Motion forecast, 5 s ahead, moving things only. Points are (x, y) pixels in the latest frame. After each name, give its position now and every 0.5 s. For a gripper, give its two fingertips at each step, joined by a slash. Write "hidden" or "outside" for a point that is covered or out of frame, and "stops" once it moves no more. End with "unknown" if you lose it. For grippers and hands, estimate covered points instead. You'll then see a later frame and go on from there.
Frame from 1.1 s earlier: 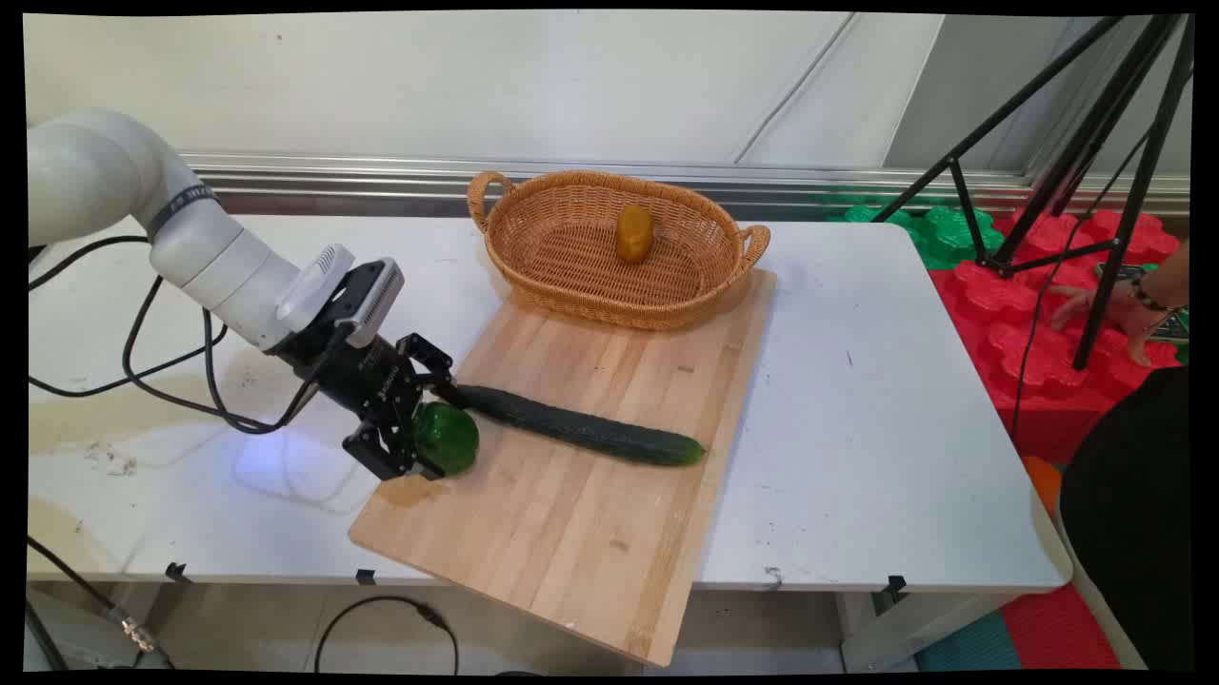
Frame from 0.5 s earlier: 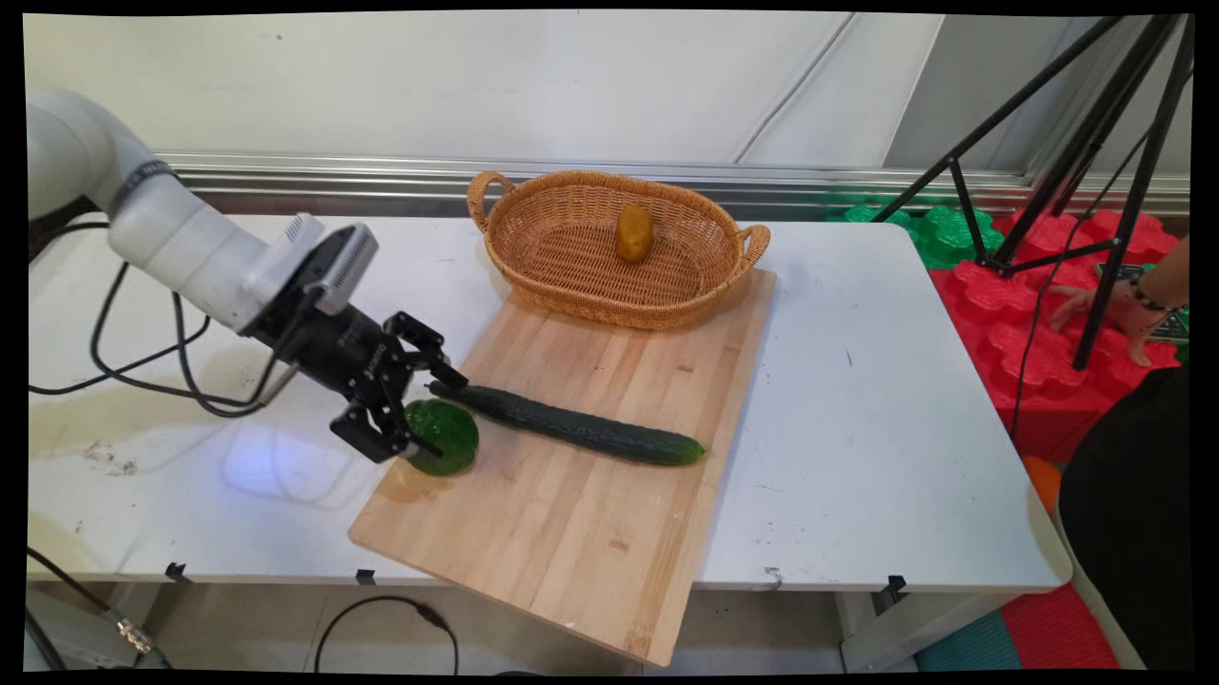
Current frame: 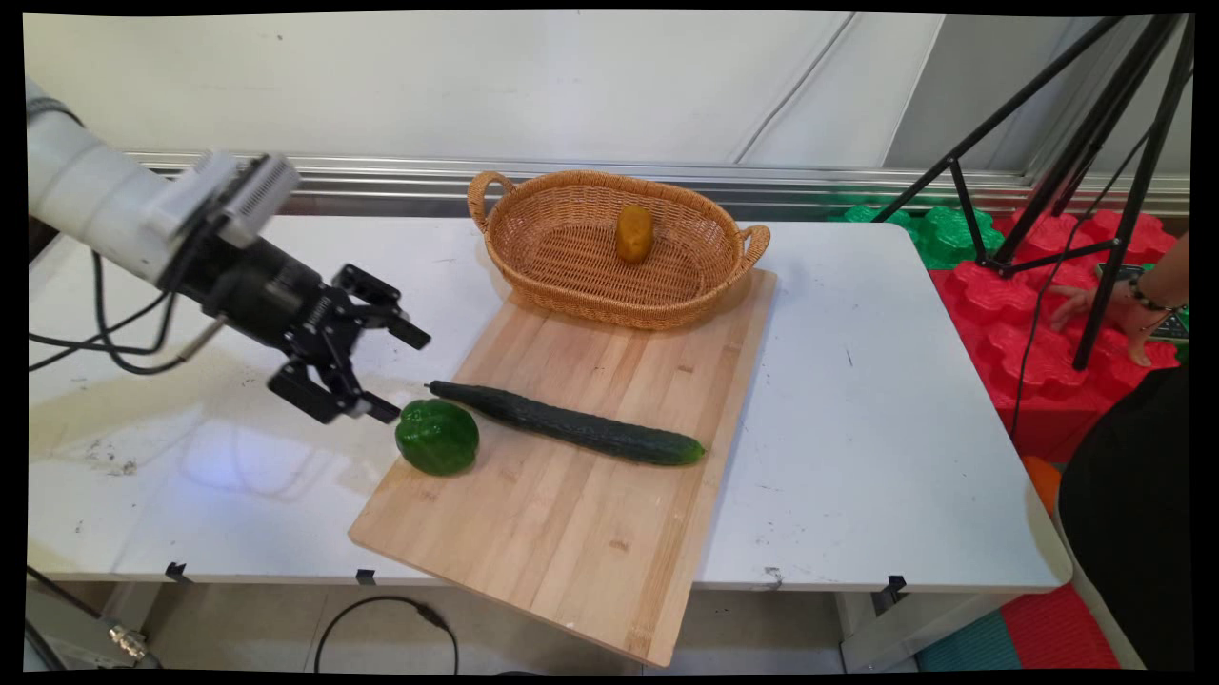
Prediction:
black robot gripper: (394, 415)/(425, 342) (359, 384)/(393, 310) (378, 327)/(404, 258) (442, 261)/(452, 199) (507, 228)/(504, 172) (568, 224)/(555, 174) (609, 235)/(591, 189) (629, 248)/(610, 206) (643, 253)/(624, 214) (652, 254)/(631, 216) (655, 252)/(637, 221)

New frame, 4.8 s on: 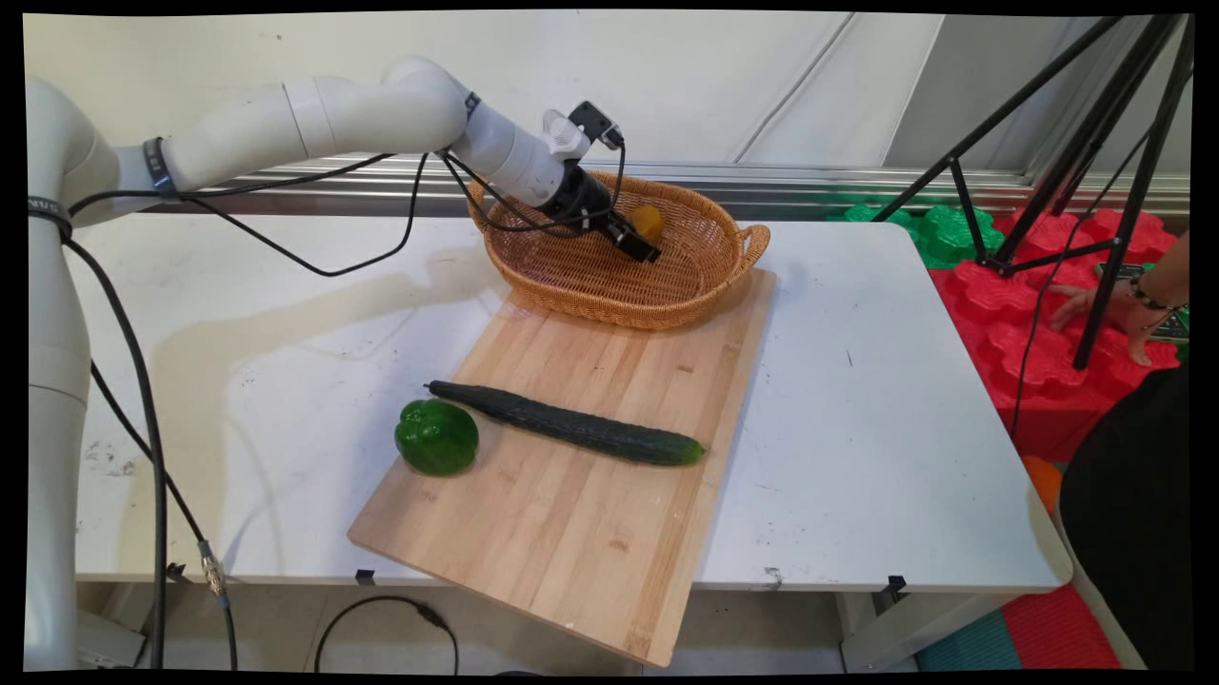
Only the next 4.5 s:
yellow-brown potato: (646, 228) (650, 227) (641, 220) (618, 198) (586, 189) (551, 202) (528, 254) (523, 332) (519, 410) (516, 451)
black robot gripper: (655, 255)/(634, 217) (653, 248)/(639, 223) (643, 241)/(630, 216) (621, 221)/(608, 195) (587, 213)/(576, 182) (549, 229)/(544, 190) (523, 282)/(526, 237) (515, 360)/(527, 311) (507, 438)/(527, 385) (503, 479)/(528, 424)

